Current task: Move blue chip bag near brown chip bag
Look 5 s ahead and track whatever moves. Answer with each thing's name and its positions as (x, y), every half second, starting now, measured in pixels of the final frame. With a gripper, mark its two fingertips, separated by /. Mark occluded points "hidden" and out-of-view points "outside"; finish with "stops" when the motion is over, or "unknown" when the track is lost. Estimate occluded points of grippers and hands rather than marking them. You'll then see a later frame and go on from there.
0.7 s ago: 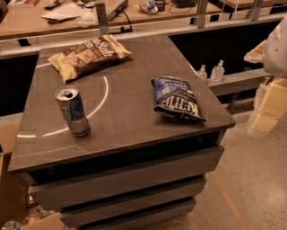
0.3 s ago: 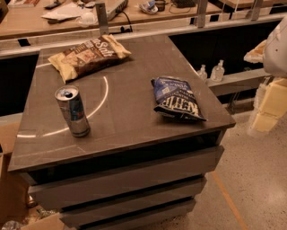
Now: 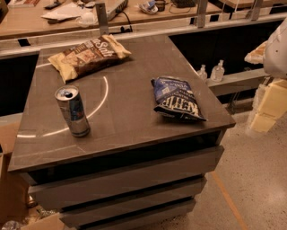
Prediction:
robot gripper: (246, 59)/(250, 135) (248, 65)/(245, 134) (240, 70)/(236, 134) (231, 73)/(227, 134) (228, 74)/(223, 134) (215, 73)/(213, 131) (206, 76)/(204, 131) (199, 78)/(196, 132) (191, 80)/(187, 130) (184, 84)/(179, 123) (181, 86)/(177, 110)

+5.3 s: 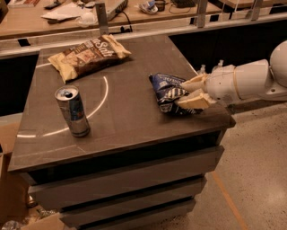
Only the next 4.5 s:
blue chip bag: (174, 95) (166, 87) (158, 79) (148, 70) (139, 64) (131, 65) (129, 67) (131, 68) stops
robot gripper: (182, 85)/(176, 103) (175, 78)/(173, 91) (166, 70)/(165, 81) (156, 62)/(156, 71) (148, 54)/(148, 64) (139, 54)/(139, 64) (134, 56)/(134, 67) (143, 44)/(136, 84) (158, 42)/(148, 91) (194, 38)/(175, 87)

